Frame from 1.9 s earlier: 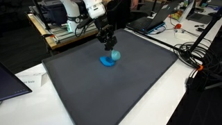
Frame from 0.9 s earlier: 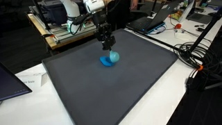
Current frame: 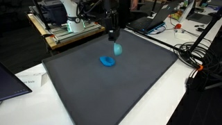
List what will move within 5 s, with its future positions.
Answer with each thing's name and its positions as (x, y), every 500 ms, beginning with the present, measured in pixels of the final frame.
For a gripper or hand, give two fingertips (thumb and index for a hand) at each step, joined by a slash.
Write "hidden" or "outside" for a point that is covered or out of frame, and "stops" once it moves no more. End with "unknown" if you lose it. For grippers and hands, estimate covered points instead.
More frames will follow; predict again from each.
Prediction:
teal spoon with black handle: (117, 48) (121, 44) (124, 46) (123, 49) (122, 52) (122, 55) (122, 56) (121, 55) (119, 54) (114, 52) (108, 50)
human hand: (131, 8)/(133, 10) (131, 8)/(134, 10) outside outside outside (135, 4)/(135, 6) (133, 5)/(132, 7) (133, 5)/(132, 5) (135, 6)/(135, 9) (134, 7)/(135, 10) (134, 8)/(134, 10)
gripper: (113, 37)/(115, 35) (119, 34)/(120, 31) (124, 37)/(125, 34) (126, 42)/(127, 38) (127, 46)/(127, 43) (127, 49)/(127, 45) (127, 51)/(127, 47) (127, 49)/(128, 46) (126, 49)/(126, 46) (117, 49)/(120, 44) (105, 45)/(109, 40)

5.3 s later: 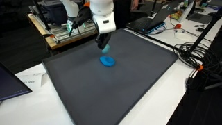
teal spoon with black handle: (105, 48) (106, 51) (106, 52) (107, 52) (107, 53) (107, 54) stops
gripper: (101, 45)/(105, 39) (102, 48)/(105, 43) (103, 50)/(106, 45) (104, 51)/(107, 46) (104, 53)/(107, 47) (105, 54)/(107, 48) (105, 55)/(107, 50) (104, 55)/(107, 50) (104, 56)/(106, 50) (103, 58)/(105, 52) (100, 59)/(103, 54)

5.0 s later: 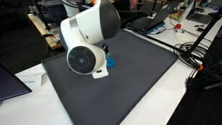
teal spoon with black handle: (106, 54) (104, 55) (103, 56) (99, 60) (98, 60) (100, 57) (103, 54) (104, 50) (105, 48) (105, 51) (106, 53)
blue play dough: (107, 62) (107, 62) (106, 63) (103, 67) (102, 69) stops
gripper: (100, 59)/(103, 54) (98, 61)/(101, 55) (95, 61)/(98, 56) (90, 66)/(93, 59) (89, 63)/(92, 56) (90, 57)/(93, 49) (94, 52)/(99, 45) (96, 44)/(102, 40) (98, 39)/(105, 36) (98, 41)/(105, 39) (100, 44)/(107, 42)

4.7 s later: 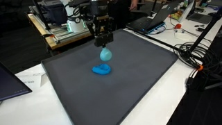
teal spoon with black handle: (105, 52) (107, 53) (109, 53) (111, 51) (113, 51) (109, 53) (107, 53) (109, 53) (111, 53) (113, 54) (113, 60)
human hand: (131, 7)/(130, 10) (132, 7)/(131, 10) (133, 7)/(133, 10) outside outside outside (136, 5)/(135, 8) outside outside outside outside
gripper: (100, 42)/(107, 40) (101, 44)/(108, 43) (107, 42)/(113, 41) (113, 41)/(117, 42) (115, 38)/(118, 40) (112, 41)/(115, 43) (109, 41)/(113, 44) (112, 37)/(115, 40) (115, 37)/(118, 39) (114, 43)/(117, 43) (115, 50)/(118, 48)

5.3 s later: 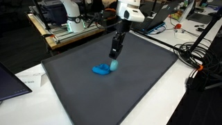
teal spoon with black handle: (114, 63) (111, 68) (107, 70) (105, 71) (104, 73) (103, 75) (101, 73) (99, 69) (96, 67) (92, 68) (89, 69)
gripper: (114, 54)/(117, 51) (110, 61)/(113, 56) (103, 66)/(108, 60) (99, 70)/(104, 64) (95, 74)/(101, 68) (95, 74)/(101, 69) (94, 73)/(100, 67) (89, 68)/(96, 62) (87, 66)/(93, 60) (83, 68)/(89, 62) (76, 70)/(82, 63)

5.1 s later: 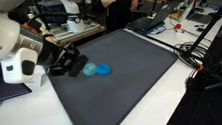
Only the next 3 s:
teal spoon with black handle: (88, 69) (88, 66) (89, 64) (93, 58) (97, 52) (97, 46) (96, 37)
gripper: (74, 70)/(80, 62) (73, 67)/(79, 59) (75, 63)/(81, 55) (82, 54)/(87, 47) (88, 46)/(93, 41) (90, 39)/(96, 35) (90, 23)/(96, 20)

